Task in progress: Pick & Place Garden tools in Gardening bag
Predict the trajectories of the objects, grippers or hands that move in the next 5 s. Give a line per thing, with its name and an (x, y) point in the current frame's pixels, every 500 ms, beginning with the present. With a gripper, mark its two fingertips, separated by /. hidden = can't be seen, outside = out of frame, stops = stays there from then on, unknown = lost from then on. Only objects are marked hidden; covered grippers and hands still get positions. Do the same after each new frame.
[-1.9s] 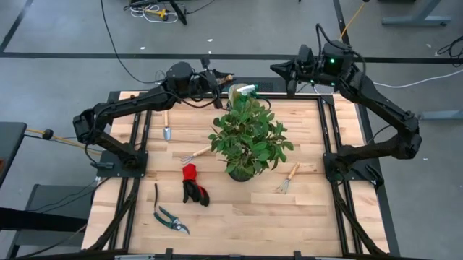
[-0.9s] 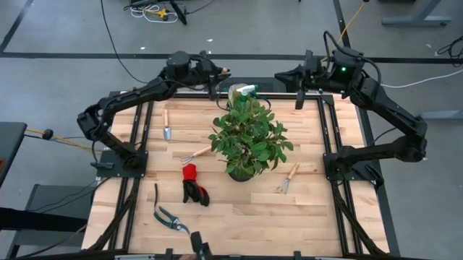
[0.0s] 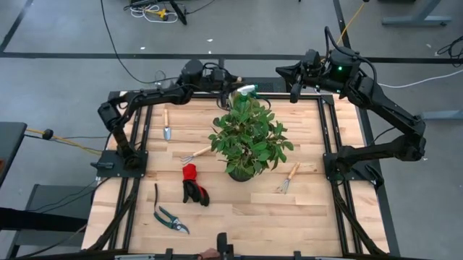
small wooden-handled garden tool: (234, 84) (241, 92) (244, 98) hidden hidden hidden hidden hidden hidden hidden hidden
robot's left gripper: (246, 81)/(246, 84) (253, 89)/(253, 92) (256, 96)/(256, 100) (260, 104)/(259, 108) (260, 107)/(260, 111) (260, 106)/(259, 114) (255, 96)/(255, 104) (240, 83)/(241, 91) (229, 75)/(230, 83) (219, 66)/(221, 75) (216, 66)/(218, 75)
robot's right gripper: (276, 70)/(276, 70) (276, 70)/(276, 70) (276, 72)/(276, 72) (276, 72)/(276, 72) (276, 72)/(276, 72) (276, 72)/(276, 72) (276, 72)/(276, 72) (276, 76)/(276, 75) (278, 82)/(278, 82) (290, 96)/(292, 90) (301, 108)/(303, 102)

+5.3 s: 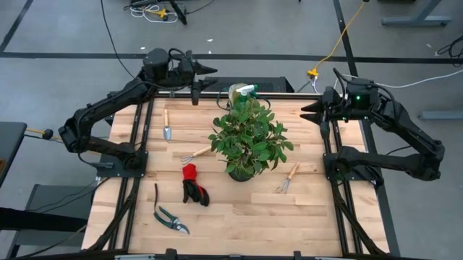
wooden-handled hand fork: (197, 154) (197, 154) (197, 154) (197, 154) (197, 154) (197, 154) (197, 154) (197, 154) (197, 154) (197, 152) (200, 144)
robot's left gripper: (217, 71)/(218, 80) (206, 95)/(207, 103) (195, 120)/(197, 126) (192, 134)/(196, 142) (195, 141)/(199, 151) (195, 145)/(198, 155) (197, 149)/(200, 159) (196, 150)/(199, 158) (197, 152)/(199, 156) (198, 154)/(199, 157) (202, 146)/(203, 149)
robot's right gripper: (300, 116)/(301, 110) (299, 115)/(300, 109) (299, 111)/(300, 105) (297, 108)/(299, 102) (292, 108)/(294, 101) (292, 107)/(294, 101) (292, 106)/(294, 99) (292, 105)/(294, 99) (292, 105)/(294, 99) (292, 105)/(294, 99) (291, 99)/(294, 92)

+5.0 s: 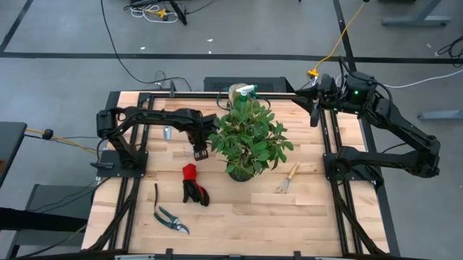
wooden-handled hand fork: (200, 144) (208, 119) (215, 91) (223, 79) (232, 75) (239, 77) (247, 80) (254, 83) stops
robot's left gripper: (202, 146)/(203, 149) (211, 118)/(212, 121) (216, 89)/(217, 92) (227, 75)/(228, 78) (235, 73)/(235, 76) (241, 76)/(240, 80) (253, 79)/(252, 82) (258, 82)/(258, 85) stops
robot's right gripper: (291, 99)/(294, 92) (292, 92)/(295, 86) (292, 86)/(295, 80) (281, 84)/(285, 76) (266, 80)/(271, 68) (262, 75)/(265, 63) (257, 75)/(260, 62) (256, 76)/(259, 64) (256, 74)/(258, 66) stops

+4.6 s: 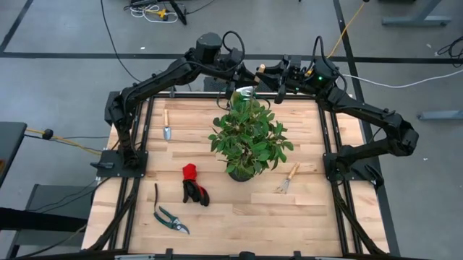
wooden-handled hand fork: (255, 82) (255, 82) (255, 81) (255, 81) (258, 82) (263, 85) (268, 90) (266, 97) (262, 101) (257, 104) (253, 107)
robot's left gripper: (259, 81)/(258, 85) (259, 81)/(258, 86) (258, 76)/(258, 84) (242, 60)/(243, 68) (223, 51)/(224, 54) (220, 56)/(220, 56) (227, 68)/(227, 68) (233, 70)/(233, 70) stops
robot's right gripper: (257, 72)/(257, 68) (257, 72)/(257, 69) (257, 71)/(257, 69) (257, 72)/(257, 69) (258, 71)/(259, 68) (263, 74)/(264, 71) (265, 79)/(266, 77) (264, 87)/(265, 84) (261, 88)/(262, 85) (249, 92)/(250, 90) (245, 98)/(245, 95)

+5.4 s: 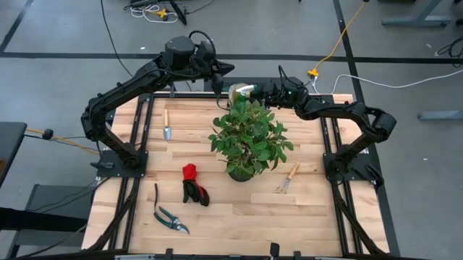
robot's left gripper: (233, 67)/(233, 67) (233, 67)/(233, 67) (232, 69)/(233, 69) (225, 78)/(225, 78) (229, 88)/(229, 88) (215, 95)/(215, 95) (205, 106)/(205, 106) (201, 106)/(201, 106) stops
robot's right gripper: (244, 99)/(245, 95) (243, 102)/(245, 94) (248, 98)/(250, 89) (260, 92)/(263, 82) (261, 92)/(265, 83) (262, 92)/(265, 83) (262, 90)/(267, 81) (262, 93)/(265, 84) (275, 108)/(277, 98) (284, 132)/(284, 122) (292, 148)/(290, 138)

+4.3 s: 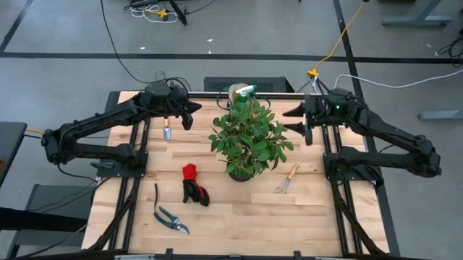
robot's right gripper: (282, 126)/(283, 115) (288, 142)/(286, 131) (295, 154)/(292, 144) (298, 159)/(293, 149) (299, 167)/(294, 157) (299, 174)/(292, 166) (296, 174)/(289, 167) (295, 178)/(288, 170) (293, 177)/(288, 171) stops

